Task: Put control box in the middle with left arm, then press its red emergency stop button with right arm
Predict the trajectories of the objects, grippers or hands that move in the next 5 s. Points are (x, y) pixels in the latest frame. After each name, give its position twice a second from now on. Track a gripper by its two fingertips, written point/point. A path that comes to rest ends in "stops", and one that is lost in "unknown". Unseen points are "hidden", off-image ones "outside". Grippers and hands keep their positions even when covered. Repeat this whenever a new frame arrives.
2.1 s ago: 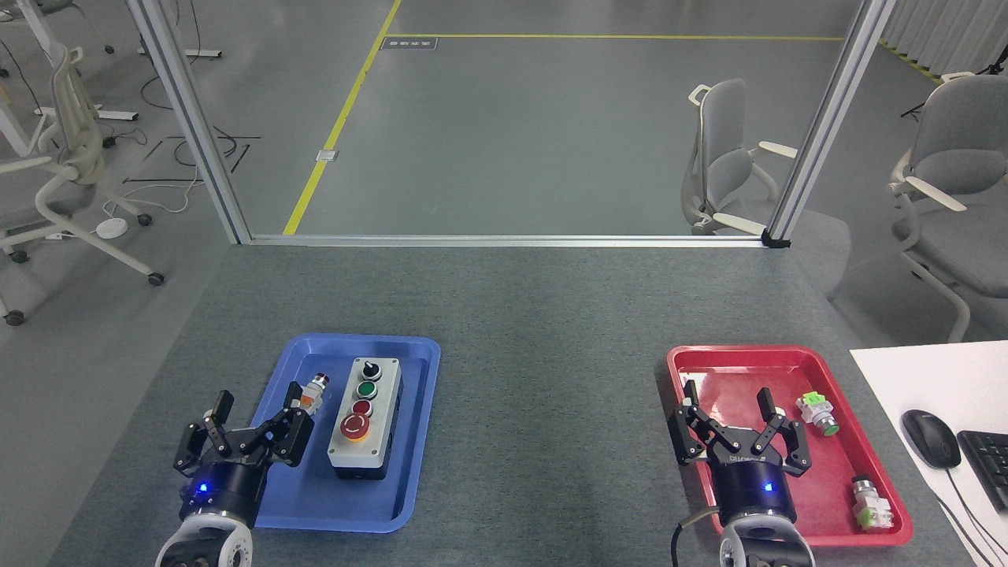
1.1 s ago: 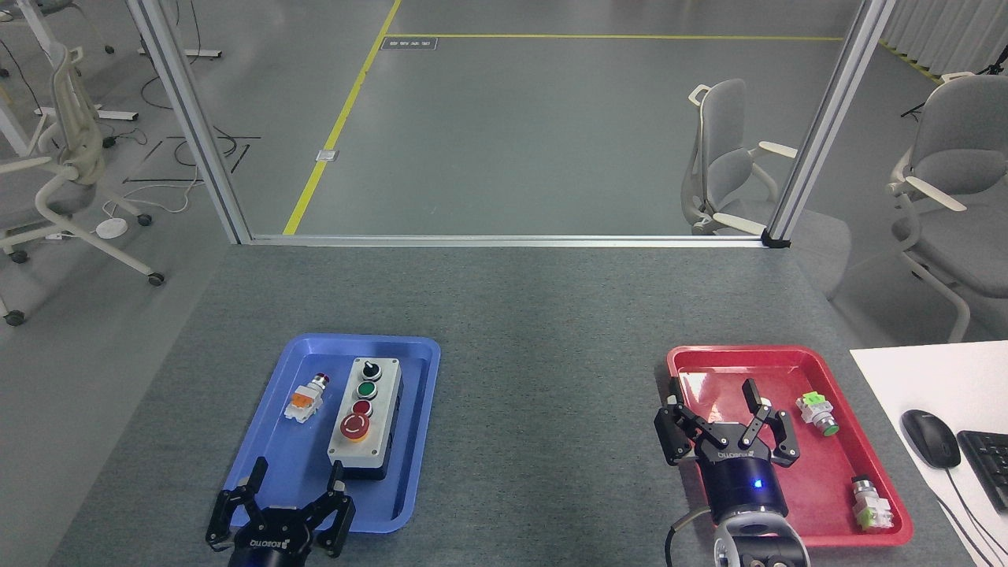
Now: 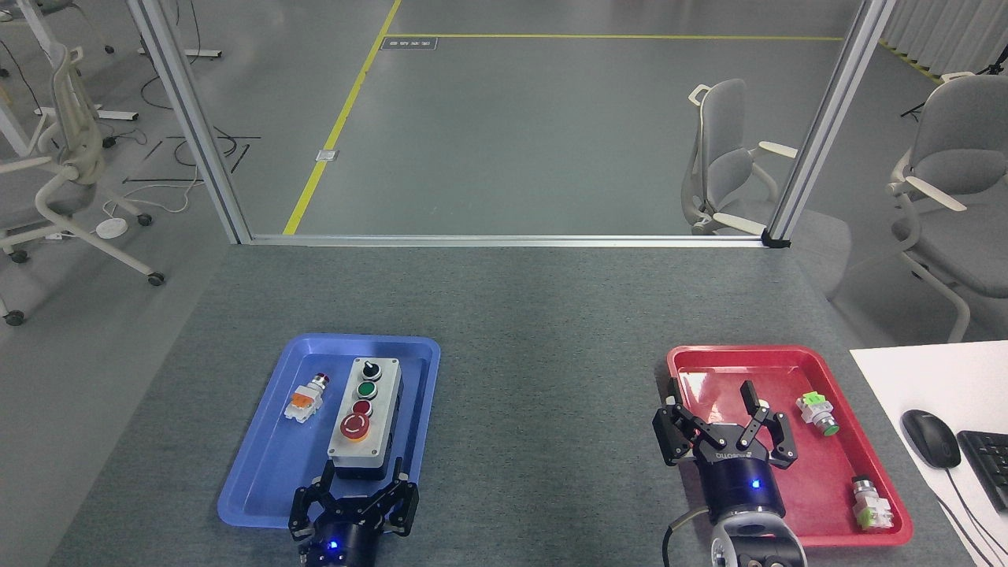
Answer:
grey control box with buttons: (365, 417) (369, 411) (370, 406) (371, 405) (373, 398) (378, 354) (484, 351) (554, 394) (573, 423) (571, 429) (565, 435)
robot's left gripper: (330, 463)/(392, 458) (334, 450)/(395, 445) (322, 446)/(383, 443) (325, 429)/(384, 425) (344, 411)/(383, 409) (370, 379)/(370, 379) (465, 357)/(465, 357) (549, 404)/(549, 404) (562, 431)/(562, 431) (533, 423)/(582, 455) (538, 423)/(591, 457)
robot's right gripper: (739, 380)/(672, 379) (736, 366)/(669, 366) (719, 371)/(653, 374) (731, 376)/(665, 375) (738, 388)/(672, 386) (729, 388)/(664, 385) (724, 389)/(659, 387) (727, 382)/(661, 378) stops

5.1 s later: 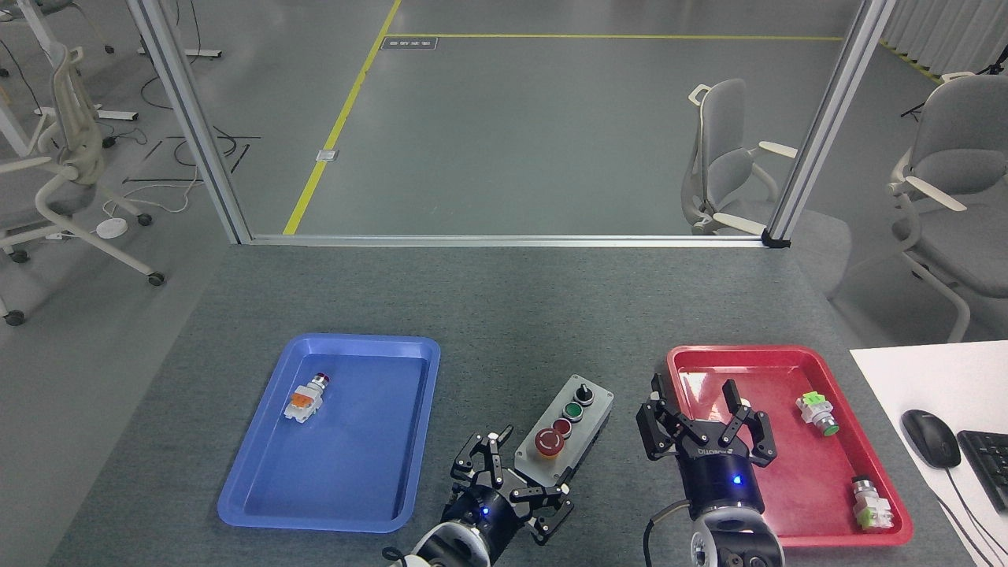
robot's left gripper: (511, 429)/(565, 464) (380, 413)/(439, 437) (228, 308)/(292, 306) (206, 313)/(270, 304) (208, 316)/(271, 306) (216, 318)/(277, 308) (224, 353)/(285, 343) (237, 381)/(295, 370) stops
robot's right gripper: (721, 380)/(657, 376) (721, 379)/(656, 375) (722, 379)/(657, 375) (719, 381)/(654, 378) (687, 376)/(650, 375) (604, 390)/(604, 390) (552, 419)/(552, 419) (542, 431)/(542, 431) (545, 434)/(545, 434) (626, 374)/(564, 379) (708, 369)/(645, 368)

